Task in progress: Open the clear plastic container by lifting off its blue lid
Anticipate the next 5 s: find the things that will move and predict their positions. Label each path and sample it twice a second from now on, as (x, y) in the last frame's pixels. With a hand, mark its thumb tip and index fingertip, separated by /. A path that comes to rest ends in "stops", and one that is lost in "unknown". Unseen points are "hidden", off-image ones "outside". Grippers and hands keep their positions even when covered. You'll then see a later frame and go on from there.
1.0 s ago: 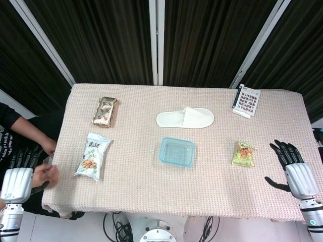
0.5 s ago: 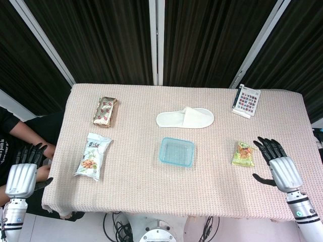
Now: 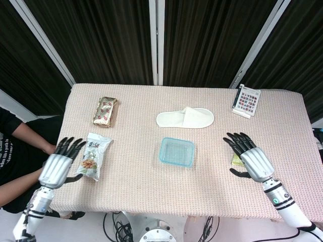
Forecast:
blue plastic lid: (177, 152) (177, 152) (177, 152) (177, 152) (178, 152) (180, 152) (182, 155) stops
clear plastic container: (177, 153) (177, 153) (177, 153) (177, 153) (177, 153) (179, 153) (181, 156) stops
left robot hand: (82, 175)/(86, 142) (147, 173)/(167, 145) (163, 170)/(181, 143) (166, 166)/(181, 138) (164, 164)/(177, 135) (166, 164)/(178, 137) (168, 167)/(180, 140) stops
right robot hand: (230, 169)/(223, 138) (248, 171)/(248, 139) (248, 172)/(247, 139) (250, 173)/(250, 140) (248, 174)/(247, 141) (232, 176)/(229, 145) (204, 175)/(197, 148) (190, 174)/(181, 150) (190, 173)/(181, 148) (190, 171)/(182, 147) (191, 170)/(183, 146)
human hand on the left: (50, 166)/(52, 171) (51, 165)/(52, 169) (44, 155)/(51, 158) (35, 162)/(42, 164) (11, 183)/(18, 185) outside outside outside outside (6, 180)/(9, 183) (10, 160)/(14, 162)
human hand on the right: (51, 155)/(56, 153) (51, 154)/(55, 153) (7, 137)/(14, 128) (8, 125)/(14, 125) (20, 122)/(26, 119) (5, 116)/(11, 115) (3, 114)/(9, 114) (2, 114)/(7, 114) (5, 119)/(12, 119) (10, 144)/(15, 146) (7, 156)/(13, 158)

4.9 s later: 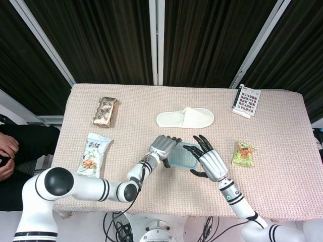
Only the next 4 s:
blue plastic lid: (183, 155) (184, 154) (183, 154) (183, 153) (182, 154) (183, 155) (194, 144) (206, 129) (201, 121)
clear plastic container: (183, 156) (183, 155) (183, 155) (182, 155) (182, 157) (182, 160) (184, 163) stops
left robot hand: (170, 167)/(182, 140) (170, 167)/(183, 139) (170, 166)/(182, 139) (170, 166)/(182, 139) (169, 168)/(183, 140) (165, 166)/(179, 137) (150, 156)/(161, 124) (115, 143)/(119, 109) (72, 143)/(68, 108)
right robot hand: (191, 170)/(183, 146) (191, 169)/(184, 145) (192, 168)/(185, 145) (193, 164)/(187, 147) (192, 161)/(188, 154) (192, 160)/(189, 156) (204, 147)/(201, 143) (218, 133)/(218, 116) (242, 137)/(247, 109)
human hand on the left: (11, 160)/(14, 162) (6, 160)/(14, 161) (6, 158)/(14, 159) (6, 156)/(13, 158) stops

